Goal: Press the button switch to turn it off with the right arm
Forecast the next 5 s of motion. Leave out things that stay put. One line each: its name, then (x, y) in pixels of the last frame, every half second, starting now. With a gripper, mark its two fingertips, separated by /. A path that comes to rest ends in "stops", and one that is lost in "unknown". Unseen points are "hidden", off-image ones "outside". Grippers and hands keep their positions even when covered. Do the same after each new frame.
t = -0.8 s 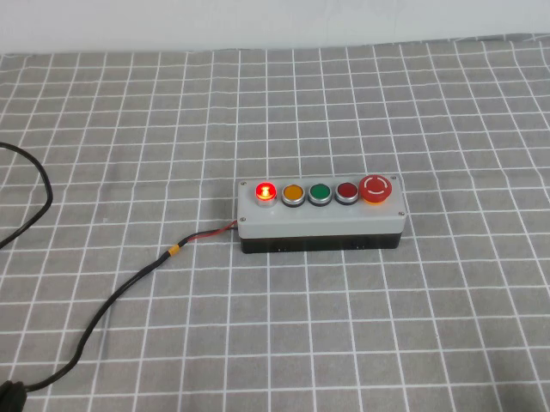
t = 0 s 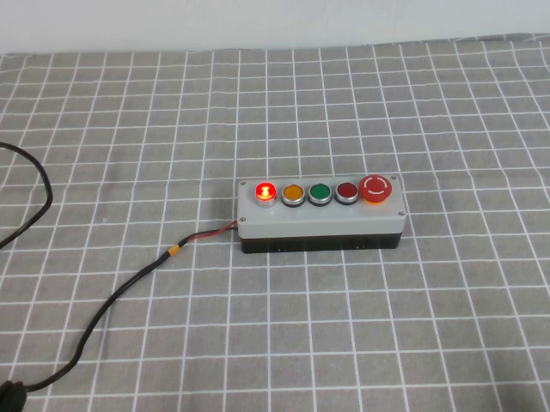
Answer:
robot's right gripper: outside outside outside outside (423, 237)/(423, 237) (274, 186)/(274, 186) (264, 186)/(264, 186) (264, 183)/(264, 183) (266, 186)/(266, 186) (267, 189)/(267, 189) (300, 142)/(300, 142)

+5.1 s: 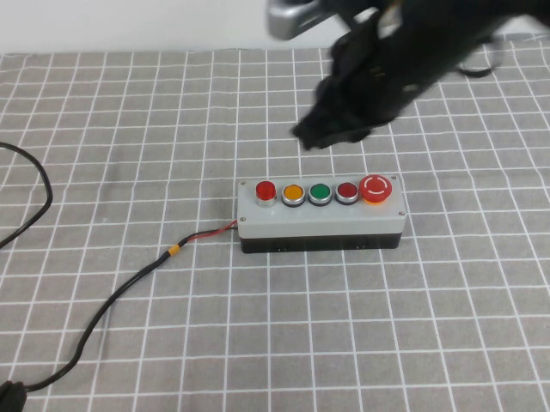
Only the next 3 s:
robot's right gripper: (318, 134)/(318, 134) (480, 199)/(480, 199) (514, 289)/(514, 289) outside outside outside outside

